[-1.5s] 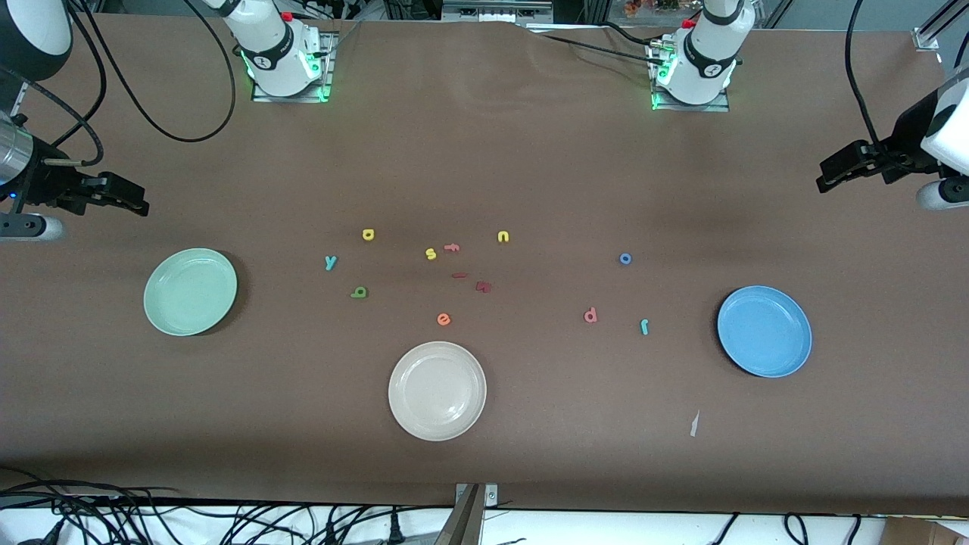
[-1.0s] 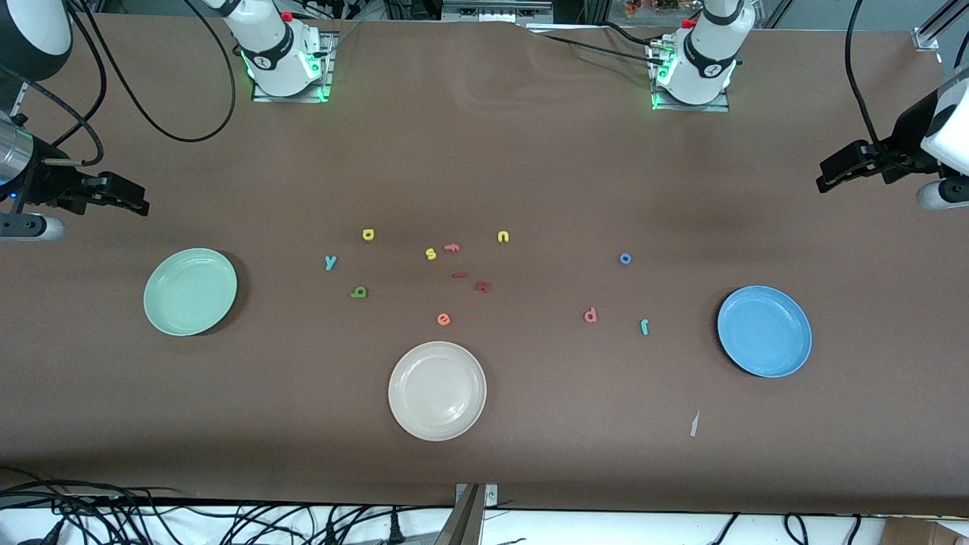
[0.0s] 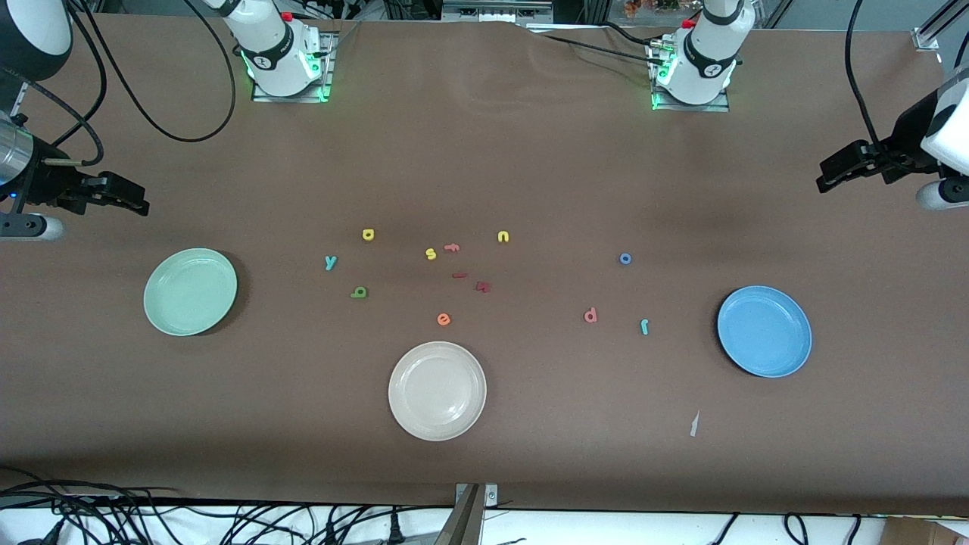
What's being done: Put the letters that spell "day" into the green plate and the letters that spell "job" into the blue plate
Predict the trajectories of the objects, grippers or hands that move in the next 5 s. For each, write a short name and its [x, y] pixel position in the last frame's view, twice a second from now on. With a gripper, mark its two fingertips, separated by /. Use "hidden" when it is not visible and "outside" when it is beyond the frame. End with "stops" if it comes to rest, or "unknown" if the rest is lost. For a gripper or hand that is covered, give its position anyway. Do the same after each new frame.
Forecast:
robot's left gripper: [821, 186]/[881, 178] [821, 186]/[881, 178] [821, 186]/[881, 178] [816, 184]/[876, 177] [809, 174]/[869, 167] [811, 174]/[871, 167] [811, 174]/[871, 167] [810, 174]/[870, 167] [809, 175]/[869, 168] [792, 181]/[852, 176] [755, 216]/[812, 215]
robot's right gripper: [87, 209]/[144, 210] [87, 209]/[144, 210] [87, 209]/[144, 211] [87, 210]/[144, 212] [97, 217]/[153, 219] [178, 254]/[227, 250] [273, 265]/[316, 265] [299, 260]/[338, 260] [310, 262]/[346, 264] [324, 265]/[343, 266] [330, 266]/[336, 267]

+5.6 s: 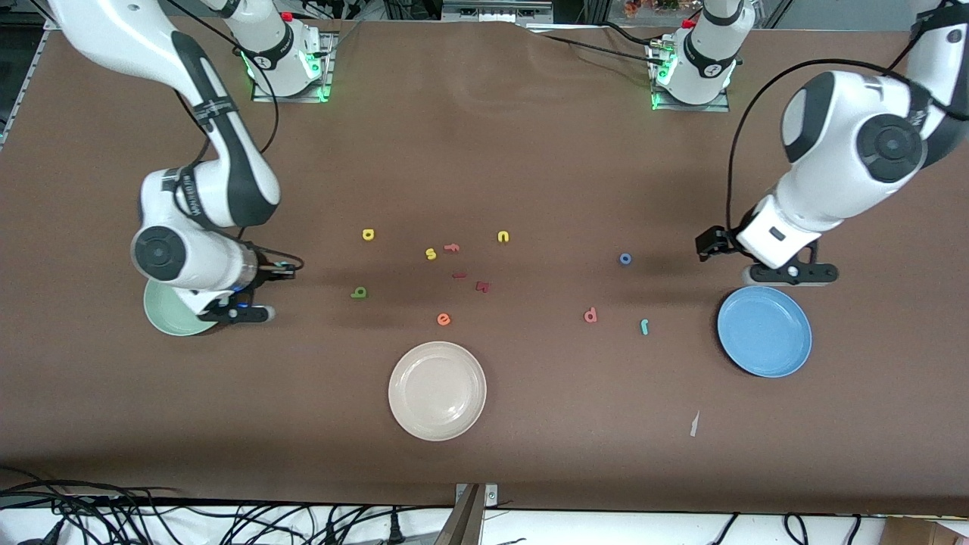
blue letter o: [624, 259] [624, 259] [624, 259] [624, 259] hidden hidden hidden hidden hidden hidden [740, 307]
robot's left gripper: [702, 255]/[751, 256] [681, 241]/[727, 243] [643, 245]/[686, 249] [617, 241]/[656, 247] [605, 241]/[640, 247] [606, 250]/[636, 256] [617, 255]/[632, 259] [627, 264]/[638, 266] [719, 287]/[731, 290] [761, 296]/[774, 300] [751, 299]/[782, 310]
robot's right gripper: [276, 276]/[282, 276] [217, 284]/[223, 283] [201, 299]/[219, 295] [215, 289]/[257, 282] [268, 272]/[310, 272] [315, 247]/[356, 251] [342, 234]/[380, 237] [345, 233]/[383, 232] [351, 233]/[385, 231] [357, 234]/[378, 233] [362, 234]/[373, 234]

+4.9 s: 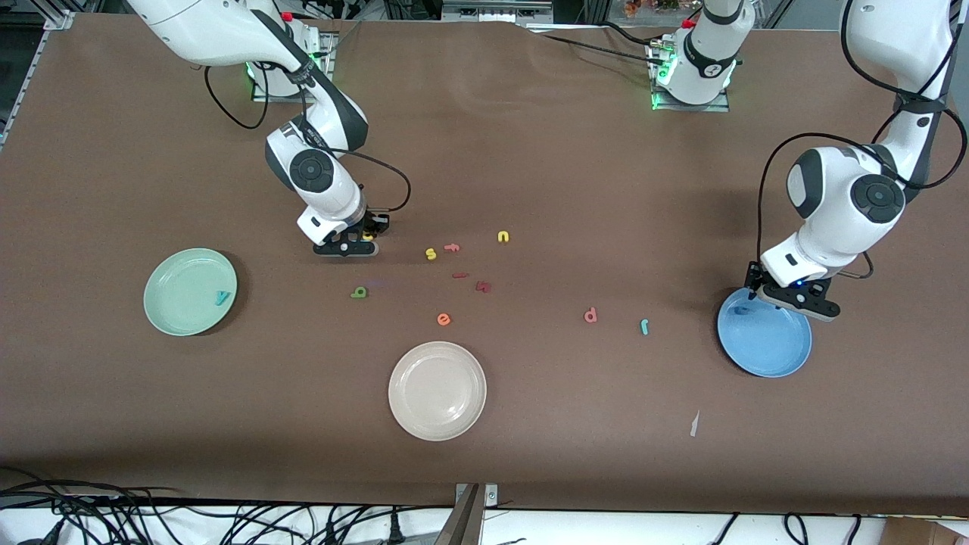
yellow letter a: [368, 235] [366, 238] [306, 255] [237, 277] [211, 304] [206, 310] stops
teal letter j: [645, 325] [645, 325] [645, 325] [645, 325] hidden hidden hidden hidden [733, 310] hidden [733, 310]
robot's left gripper: [752, 297]/[775, 305] [739, 302]/[776, 313] [659, 301]/[689, 310] [634, 317]/[662, 325] [631, 318]/[651, 323] [636, 322]/[648, 325] [658, 332]/[665, 334] [728, 322]/[734, 324] [737, 310]/[755, 318] [701, 308]/[729, 317] [606, 301]/[633, 306]
robot's right gripper: [362, 234]/[373, 234] [362, 236]/[373, 236] [299, 251]/[311, 253] [229, 273]/[242, 273] [191, 298]/[211, 297] [204, 290]/[246, 289] [271, 269]/[313, 275] [309, 273]/[350, 278] [321, 281]/[361, 285] stops

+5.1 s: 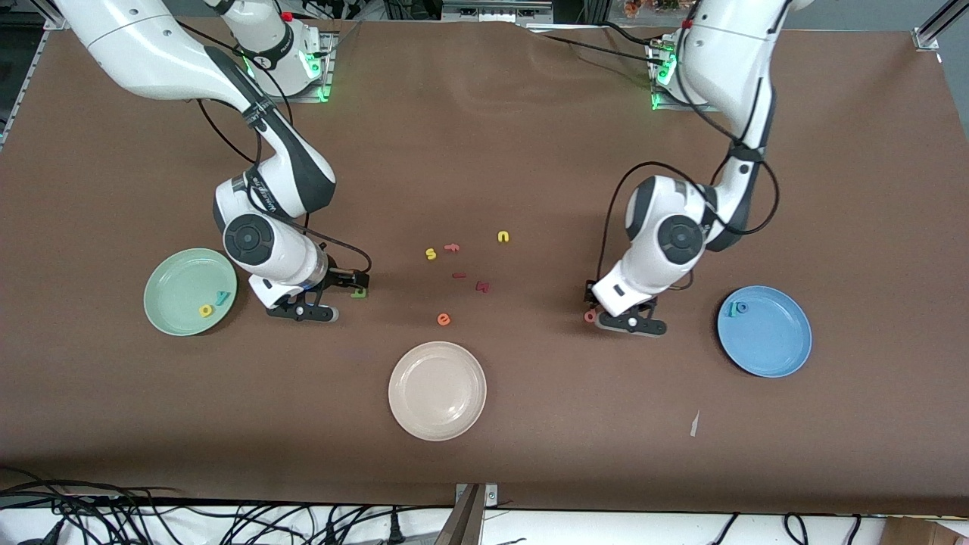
pink letter b: [591, 315] hidden hidden hidden hidden hidden hidden hidden hidden [754, 321] [754, 321]
robot's left gripper: [591, 304]/[618, 308] [577, 318]/[603, 322] [572, 316]/[597, 320] [573, 316]/[598, 320] [577, 317]/[591, 319] [589, 321]/[600, 323] [637, 334]/[650, 336] [712, 331]/[724, 335] [754, 320]/[767, 326] [746, 312]/[778, 325] [781, 281]/[823, 293]
robot's right gripper: [320, 282]/[359, 286] [319, 282]/[359, 286] [319, 282]/[359, 286] [318, 282]/[357, 286] [318, 282]/[357, 286] [318, 282]/[358, 286] [328, 280]/[367, 285] [333, 282]/[372, 286] [334, 287]/[373, 290] [340, 289]/[374, 291] [345, 291]/[368, 293]

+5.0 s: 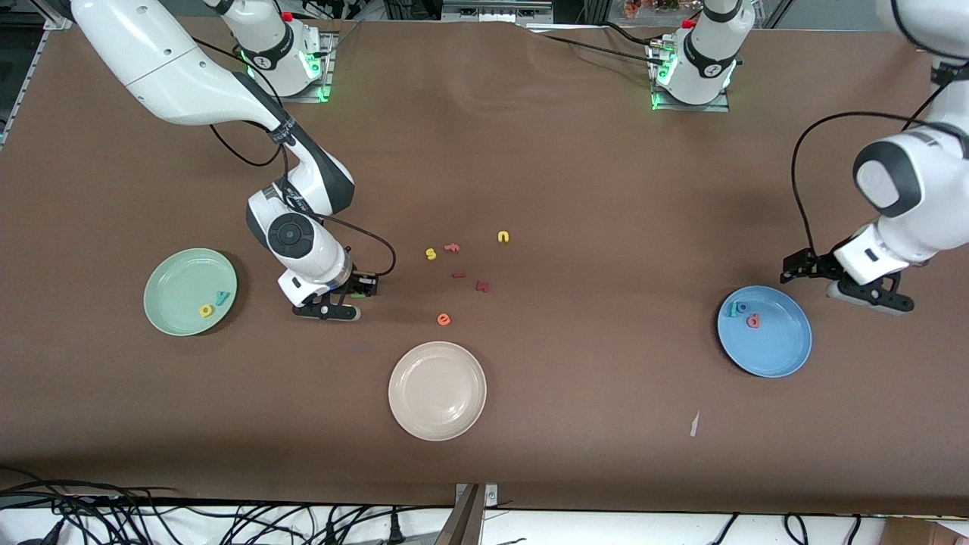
green letter d: [359, 292] [359, 292] [339, 296] [314, 301] [264, 298] [194, 289] stops
robot's left gripper: [783, 280]/[826, 292] [777, 248]/[827, 260] [821, 178]/[881, 186] [864, 139]/[932, 147] [826, 161]/[891, 172] [815, 177]/[877, 178] [813, 181]/[874, 181] [803, 194]/[863, 195] [815, 199]/[877, 198] stops
robot's right gripper: [345, 291]/[368, 293] [348, 293]/[364, 294] [349, 294]/[363, 295] [326, 300]/[341, 301] [257, 304]/[274, 302] [187, 291]/[203, 288] [180, 282]/[213, 275] [176, 272]/[221, 261] [170, 262]/[217, 248] [162, 243]/[219, 230] [120, 229]/[181, 223]

